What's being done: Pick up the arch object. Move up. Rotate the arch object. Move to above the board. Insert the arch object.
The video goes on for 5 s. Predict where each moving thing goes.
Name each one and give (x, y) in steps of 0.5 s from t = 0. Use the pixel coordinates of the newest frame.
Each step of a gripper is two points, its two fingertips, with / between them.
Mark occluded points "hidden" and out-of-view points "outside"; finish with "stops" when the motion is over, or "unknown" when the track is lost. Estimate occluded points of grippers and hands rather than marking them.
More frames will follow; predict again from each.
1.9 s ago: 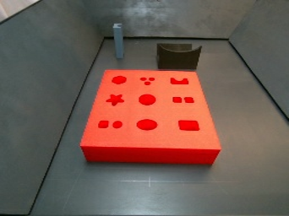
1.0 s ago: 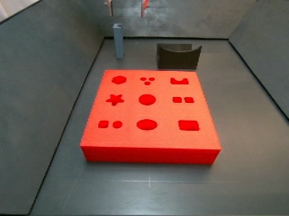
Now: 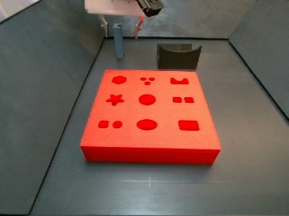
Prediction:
blue-grey arch block: (119, 41) (123, 41) (121, 41) (122, 34) (122, 26) (123, 16) (124, 5) (126, 12) (127, 30) (128, 46) (129, 50)
gripper: (135, 38)/(110, 37) (129, 38)/(118, 38) (128, 39)/(116, 38) (128, 38)/(116, 37) (126, 22)/(114, 22) (132, 8)/(118, 8) outside (133, 3)/(119, 3) (134, 26)/(121, 26) (134, 42)/(122, 42) (135, 46)/(123, 46)

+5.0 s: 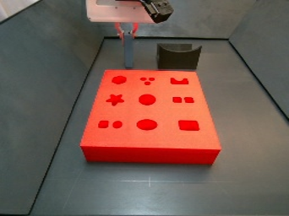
blue-grey arch block: (129, 50) (129, 50) (129, 50) (129, 50) (129, 50) (129, 50) (129, 50) (129, 50) (129, 50) (127, 47) (125, 34)
gripper: (135, 46)/(123, 46) (143, 37)/(115, 37) (142, 23)/(113, 22) (141, 25)/(114, 21) (138, 26)/(117, 19) (134, 27)/(121, 18) (128, 28)/(126, 18) (126, 31)/(127, 20) (127, 48)/(128, 36) (127, 50)/(128, 45) (123, 35)/(126, 31)

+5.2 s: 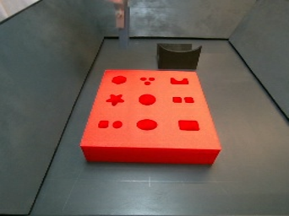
blue-grey arch block: (124, 27) (122, 9) hidden hidden hidden hidden hidden hidden hidden (151, 6) (165, 30)
gripper: (122, 28)/(125, 24) (120, 6)/(123, 3) outside outside outside outside outside outside outside outside (178, 28)/(156, 27)

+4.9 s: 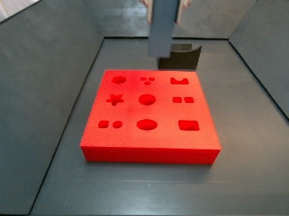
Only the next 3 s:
blue-grey arch block: (163, 25) (174, 48) (181, 60) (185, 58) (183, 59) (183, 62) (183, 66)
gripper: (176, 23)/(154, 23) (186, 47)/(166, 48) (191, 59)/(173, 60) (194, 58)/(177, 59) (194, 59)/(177, 59) (194, 61)/(177, 60) (192, 68)/(176, 68)

